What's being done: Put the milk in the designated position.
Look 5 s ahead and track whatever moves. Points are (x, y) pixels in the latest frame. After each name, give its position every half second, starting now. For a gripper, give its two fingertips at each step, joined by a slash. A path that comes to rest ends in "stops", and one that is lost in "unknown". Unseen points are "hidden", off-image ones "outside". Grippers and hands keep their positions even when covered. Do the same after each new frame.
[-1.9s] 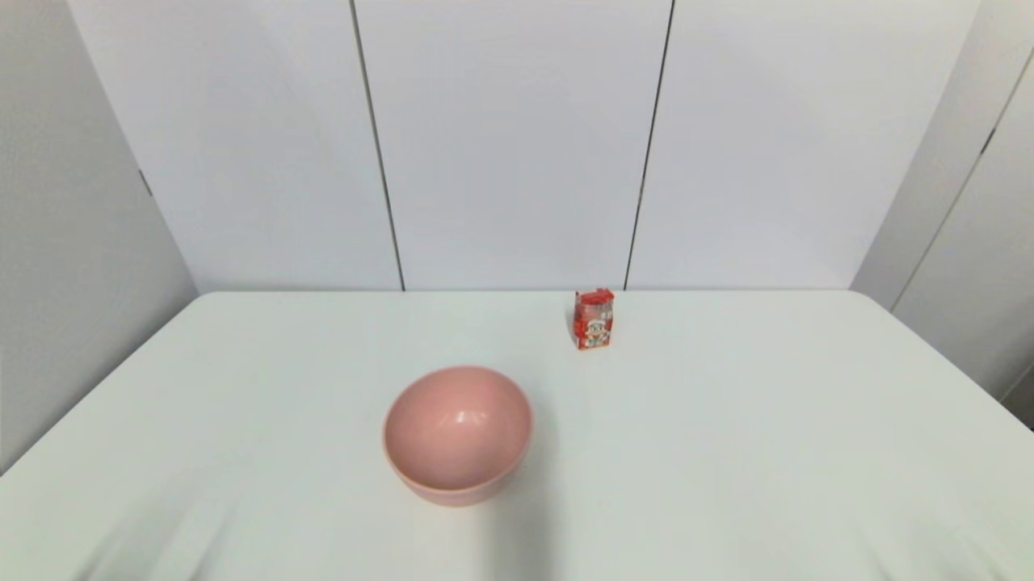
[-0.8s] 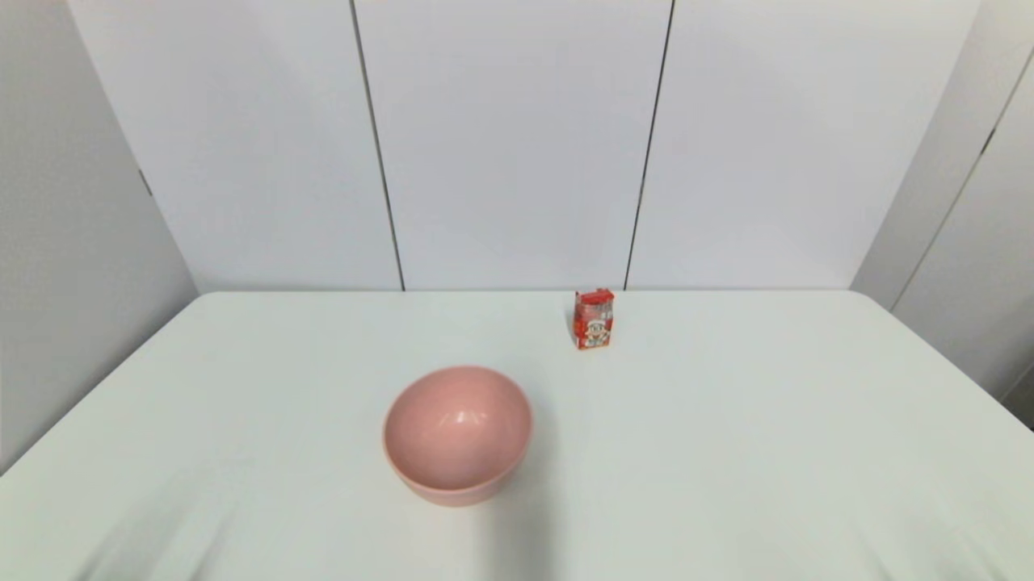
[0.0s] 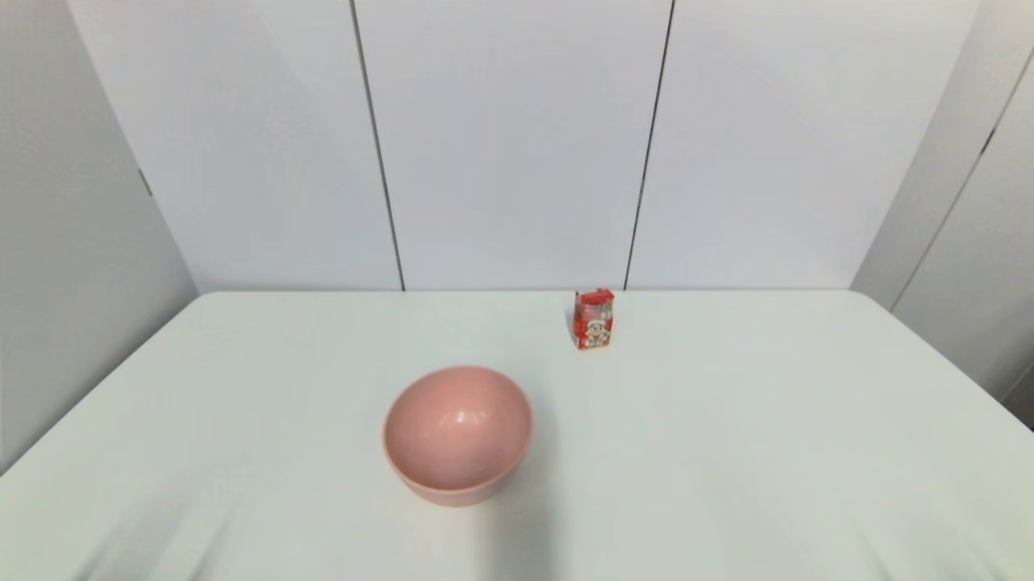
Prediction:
small red milk carton: (593, 320) (593, 320) (593, 320) (593, 320) (593, 320) (593, 320) (593, 320) (596, 318) (600, 316) (632, 302) (694, 336)
robot's right gripper: outside outside outside (911, 379)/(990, 359) (729, 300)/(793, 288) (640, 324)/(693, 308) (579, 335)/(627, 317) (568, 329)/(609, 313) (584, 325)/(599, 320) (610, 313)/(625, 308) (675, 335)/(692, 329)

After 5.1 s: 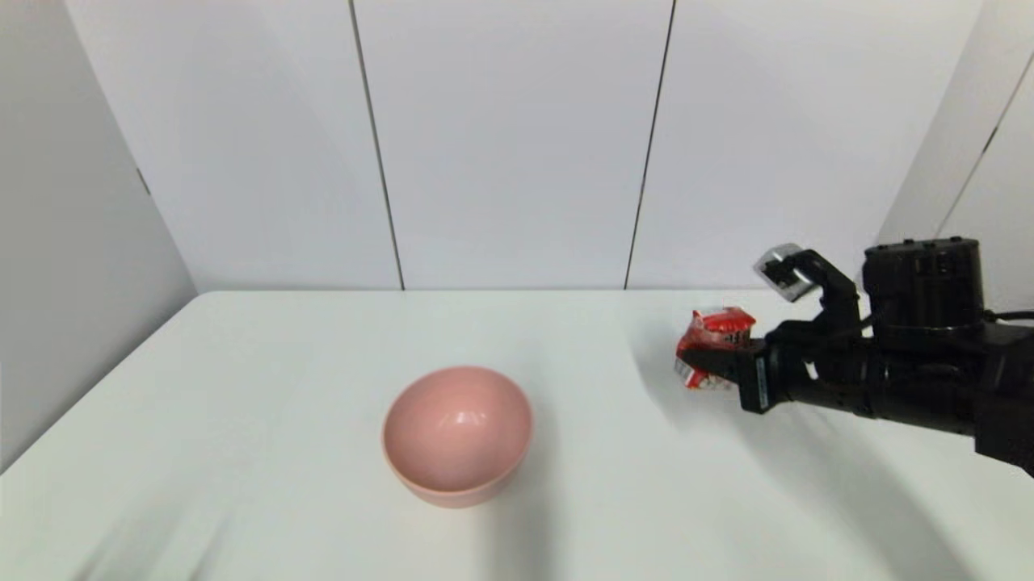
small red milk carton: (713, 349) (713, 397) (697, 409) (678, 412) (660, 416) (652, 425) (645, 433) stops
robot's right gripper: (686, 360)/(702, 352) (686, 421)/(695, 403) (676, 435)/(683, 415) (650, 420)/(658, 402) (637, 434)/(644, 417) (630, 445)/(638, 426) (623, 453)/(642, 408) (637, 457)/(659, 399) (699, 419)/(725, 364) (845, 357)/(903, 343) (974, 465)/outside

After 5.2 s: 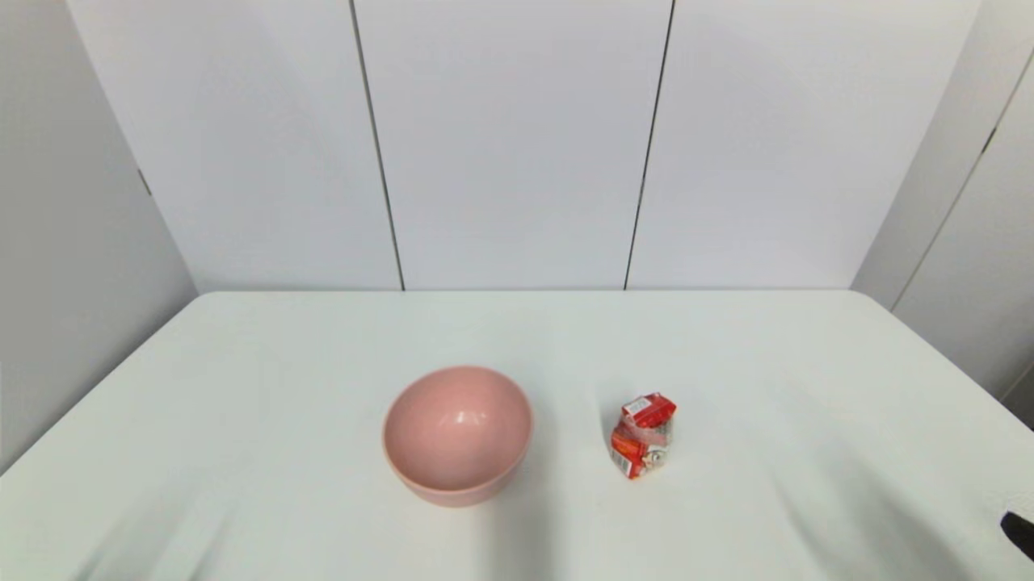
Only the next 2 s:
robot's right gripper: (998, 524)/outside outside outside stops

